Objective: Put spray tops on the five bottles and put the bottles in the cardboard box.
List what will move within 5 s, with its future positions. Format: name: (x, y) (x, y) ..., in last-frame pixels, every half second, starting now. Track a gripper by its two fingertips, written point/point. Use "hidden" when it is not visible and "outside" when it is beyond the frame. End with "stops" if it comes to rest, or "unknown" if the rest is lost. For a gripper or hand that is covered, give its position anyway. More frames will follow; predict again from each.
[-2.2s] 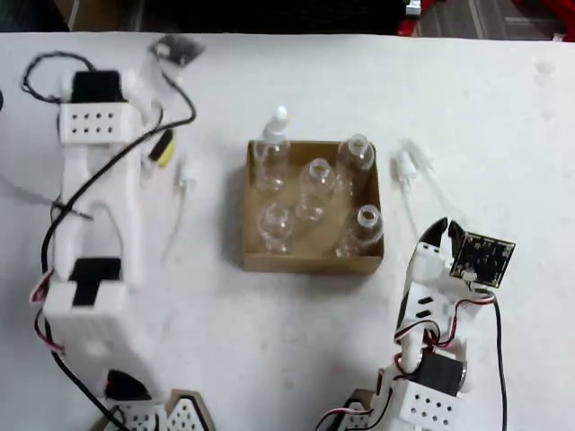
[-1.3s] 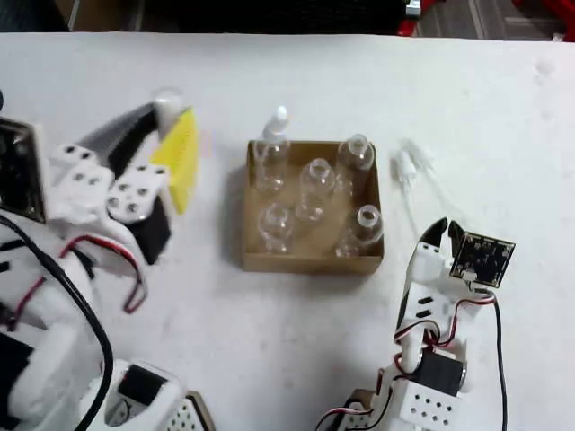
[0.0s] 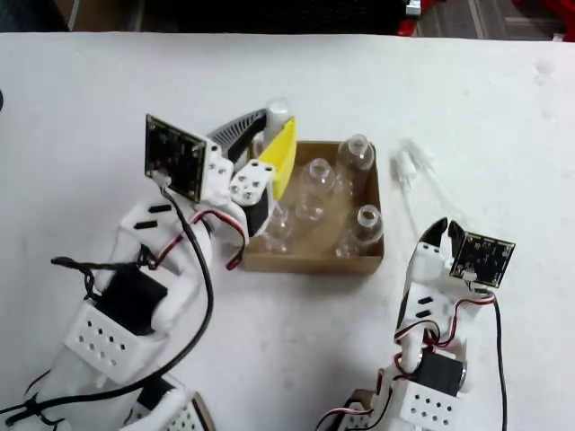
white spray top: (277, 124) (275, 123) (276, 92) (313, 88) (316, 84) (325, 94) (327, 164) stops
left gripper: (268, 110)/(295, 116) (266, 108)/(293, 115) (265, 75)/(296, 82) (304, 70)/(330, 76) (307, 63)/(334, 72) (318, 78)/(341, 86) (322, 92)/(378, 118) (262, 107)/(310, 123) (203, 123)/(241, 129) (167, 146)/(201, 144) (167, 164)/(193, 165)

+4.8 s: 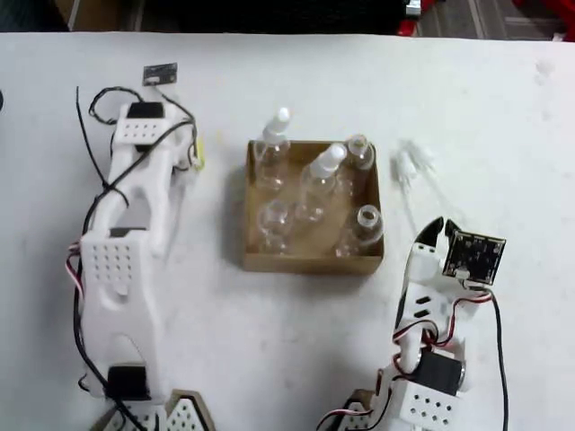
white spray top: (183, 190) hidden hidden (190, 120) (220, 94) (262, 103) (268, 115) (272, 136) (275, 165) (286, 200) (284, 204)
left gripper: (167, 165)/(200, 166) (167, 163)/(182, 163) (178, 140)/(203, 142) (183, 103)/(216, 105) (209, 74)/(243, 77) (252, 86)/(282, 91) (258, 100)/(287, 103) (263, 120)/(290, 123) (267, 149)/(293, 154) (276, 175)/(328, 200) (189, 166)/(226, 172)

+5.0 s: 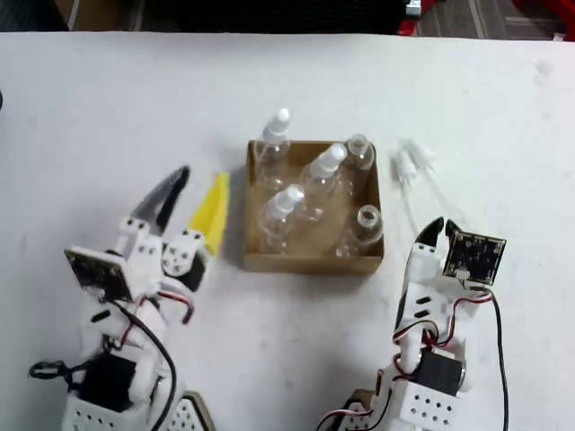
white spray top: (427, 169) (427, 169) hidden hidden hidden hidden hidden hidden hidden (507, 45) (458, 42)
left gripper: (189, 166)/(226, 172) (152, 208)/(173, 206) (184, 214)/(205, 218) (185, 214)/(206, 220) (186, 215)/(207, 221) (186, 215)/(207, 221) (187, 215)/(208, 221) stops
right gripper: (442, 216)/(448, 219) (410, 196)/(418, 196) (374, 145)/(392, 144) (388, 129)/(409, 128) (402, 113)/(426, 112) (406, 139)/(430, 140) (409, 161)/(431, 163) (421, 157)/(438, 158) (470, 107)/(490, 109) (496, 49)/(520, 51) (446, 42)/(471, 44)

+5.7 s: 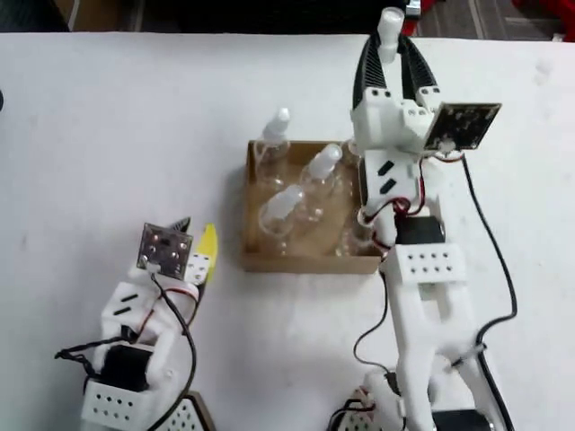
white spray top: (389, 38) (390, 46) (390, 53) (391, 61) (386, 83) (380, 92) hidden hidden hidden (361, 145) (361, 145)
right gripper: (376, 31)/(402, 35) (378, 39)/(401, 43) (380, 46)/(401, 52) (382, 54)/(401, 60) (376, 74)/(395, 79) (370, 82)/(390, 85) (369, 85)/(393, 85) (369, 87)/(399, 85) (379, 89)/(414, 86) (435, 95)/(469, 97) (409, 154)/(440, 156)

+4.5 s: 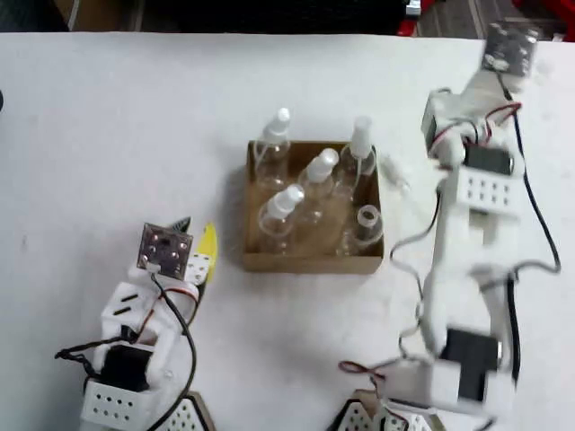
white spray top: (399, 181) (399, 181) (399, 181) (399, 181) (399, 181) hidden hidden (410, 115) (379, 113) (380, 101) (376, 121)
right gripper: (435, 95)/(469, 97) (409, 154)/(440, 156) (395, 161)/(426, 162) (388, 168)/(415, 169) (396, 170)/(412, 171) (429, 150)/(446, 152) (432, 105)/(455, 105) (395, 108)/(423, 105) (366, 99)/(389, 94) (366, 88)/(391, 83) (361, 109)/(387, 102)

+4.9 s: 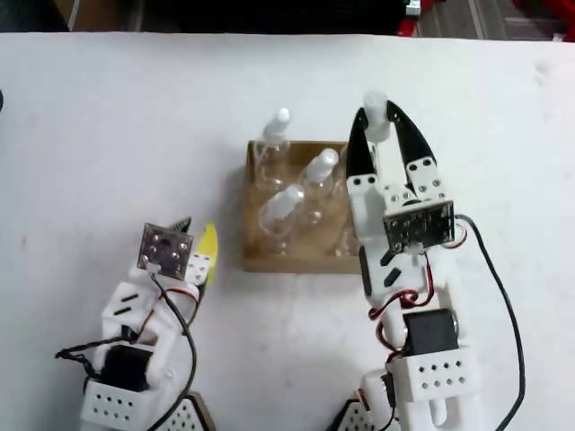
white spray top: (376, 119) (373, 127) (375, 127) (387, 127) (378, 135) (371, 162) (370, 178) (368, 181) (369, 207) (367, 212) (367, 212)
left gripper: (190, 216)/(211, 223) (190, 216)/(211, 223) (190, 216)/(211, 223) (190, 216)/(211, 223) (190, 216)/(211, 223) (190, 216)/(211, 223) (190, 216)/(211, 223) (190, 216)/(211, 223) (190, 216)/(211, 223) (190, 216)/(211, 223) (152, 213)/(162, 216)
right gripper: (362, 108)/(388, 101) (358, 116)/(383, 109) (360, 114)/(385, 108) (372, 115)/(400, 109) (364, 122)/(389, 115) (358, 150)/(381, 143) (357, 164)/(380, 159) (356, 168)/(379, 163) (358, 172)/(393, 163) (387, 162)/(401, 158) (387, 221)/(398, 218)

